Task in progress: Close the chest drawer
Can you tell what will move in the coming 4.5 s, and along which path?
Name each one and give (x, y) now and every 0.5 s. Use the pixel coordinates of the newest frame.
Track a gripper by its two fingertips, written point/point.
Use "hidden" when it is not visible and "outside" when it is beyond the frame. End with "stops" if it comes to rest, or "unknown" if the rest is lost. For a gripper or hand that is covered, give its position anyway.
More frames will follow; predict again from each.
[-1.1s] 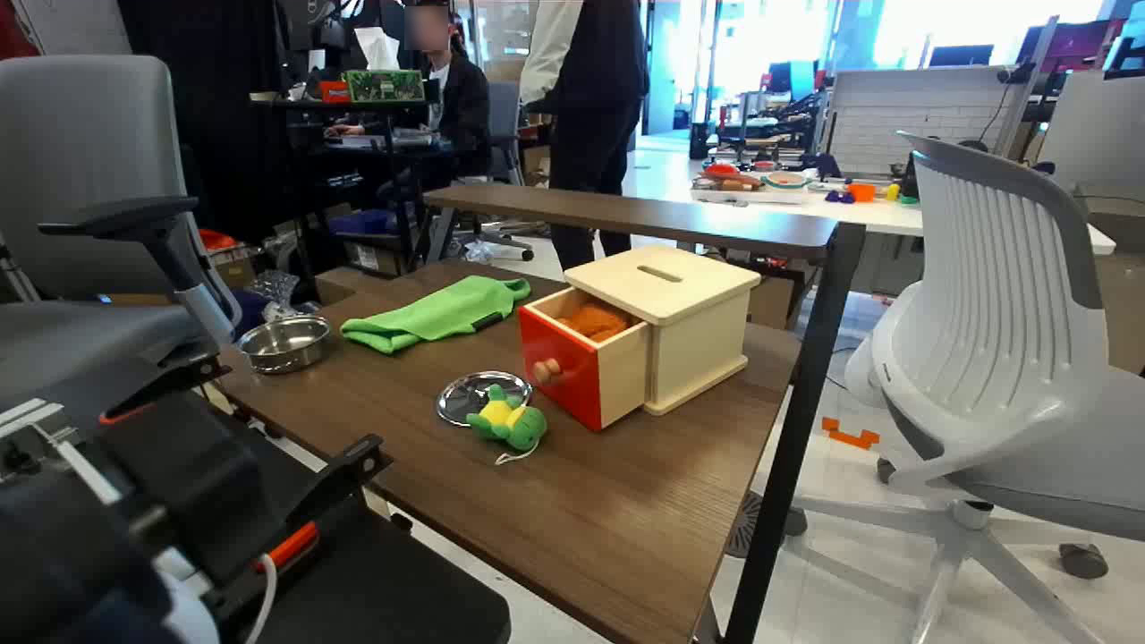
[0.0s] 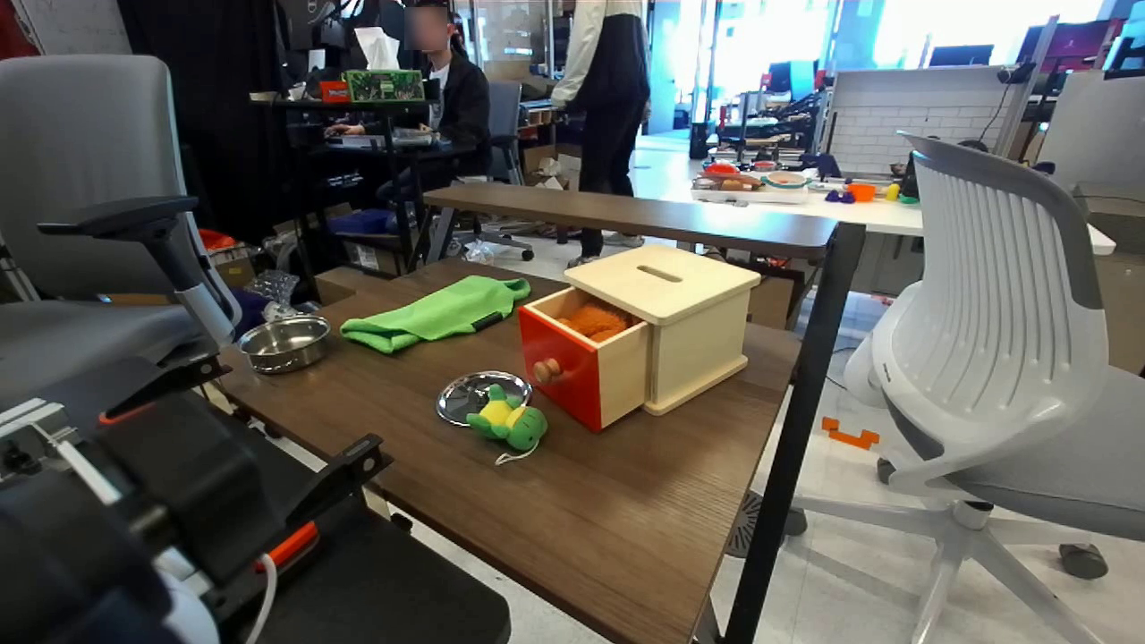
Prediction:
wooden drawer with red front: (587, 356) (587, 356) (587, 356) (587, 356) (588, 356) (597, 352) (621, 340) stops
gripper: outside (425, 119)/(368, 96) (508, 265)/(452, 234) (528, 347)/(472, 310) (560, 360)/(503, 328) (593, 357)/(535, 327) (636, 337)/(576, 313) (640, 343)/(580, 318) (619, 325)/(547, 305) unknown

